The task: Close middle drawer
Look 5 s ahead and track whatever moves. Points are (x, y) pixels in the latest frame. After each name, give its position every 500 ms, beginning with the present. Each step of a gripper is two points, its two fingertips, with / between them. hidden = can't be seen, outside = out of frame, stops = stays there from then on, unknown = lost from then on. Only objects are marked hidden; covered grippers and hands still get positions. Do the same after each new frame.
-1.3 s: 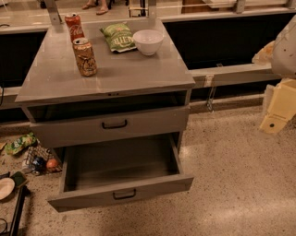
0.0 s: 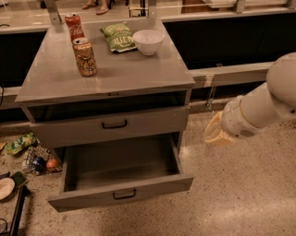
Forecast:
gray drawer with black handle: (121, 172) (121, 172) (121, 172) (121, 172) (121, 172) (121, 172) (121, 172) (121, 172) (120, 171) (120, 169) (120, 166)
robot gripper: (206, 142)/(204, 134) (193, 146)/(193, 138) (186, 154)/(185, 148) (173, 168)/(172, 164) (163, 179)/(162, 174) (163, 182)/(162, 176) (162, 187)/(161, 182) (160, 192)/(159, 188) (159, 193)/(158, 189) (158, 191)/(157, 187) (159, 185)/(158, 181)

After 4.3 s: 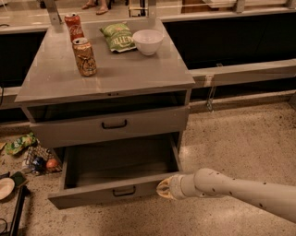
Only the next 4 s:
gray drawer with black handle: (120, 171) (120, 167) (120, 164) (119, 158) (118, 154) (118, 153) stops
robot gripper: (158, 193)/(157, 189) (159, 187)/(158, 183) (160, 182)/(159, 177) (163, 173)/(162, 169) (163, 167)/(162, 163) (162, 164)/(161, 161) (162, 165)/(161, 161) (164, 167)/(163, 163) (166, 170)/(166, 165)

